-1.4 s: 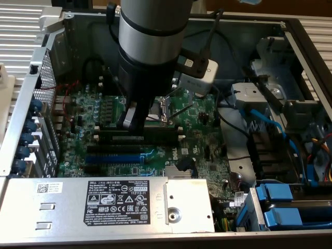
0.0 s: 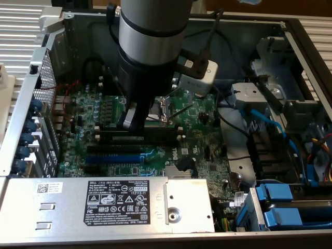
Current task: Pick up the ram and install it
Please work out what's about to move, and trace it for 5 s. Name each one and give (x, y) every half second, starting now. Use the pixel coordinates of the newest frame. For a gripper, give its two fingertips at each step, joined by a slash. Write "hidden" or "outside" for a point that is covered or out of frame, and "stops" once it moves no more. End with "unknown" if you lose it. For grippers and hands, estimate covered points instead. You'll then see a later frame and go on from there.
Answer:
gripper: (137, 132)/(137, 132) (137, 132)/(137, 132) (137, 132)/(137, 132) (137, 132)/(137, 132) (137, 132)/(137, 132) (137, 132)/(137, 131) (137, 129)/(137, 128) (137, 126)/(137, 126) (136, 126)/(136, 125) (135, 125)/(135, 125) (131, 125)/(132, 125)

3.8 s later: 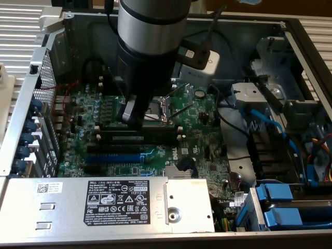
gripper: (137, 126)/(137, 125) (135, 125)/(135, 125) (133, 125)/(133, 125) (129, 125)/(129, 125) (126, 124)/(126, 124) (124, 124)/(125, 124) (123, 123)/(123, 123) (123, 123)/(123, 123) (122, 123)/(122, 123) (120, 123)/(120, 123) (119, 123)/(119, 123)

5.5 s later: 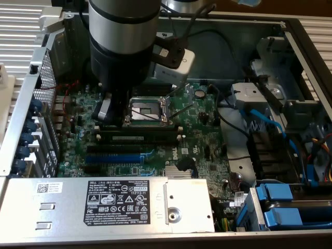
gripper: (118, 123)/(118, 123) (117, 123)/(117, 123) (116, 123)/(116, 123) (116, 123)/(117, 123) (117, 123)/(117, 123) (119, 123)/(119, 123) (122, 123)/(122, 123) (126, 123)/(126, 123) (128, 123)/(128, 123) stops

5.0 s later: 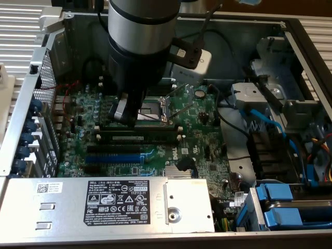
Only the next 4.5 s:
gripper: (130, 123)/(130, 123) (132, 123)/(132, 123) (132, 123)/(132, 123) (132, 123)/(132, 122) (132, 122)/(132, 121) (132, 119)/(132, 119) (132, 115)/(132, 115) (132, 113)/(132, 113) (132, 112)/(132, 112) (132, 110)/(132, 110)

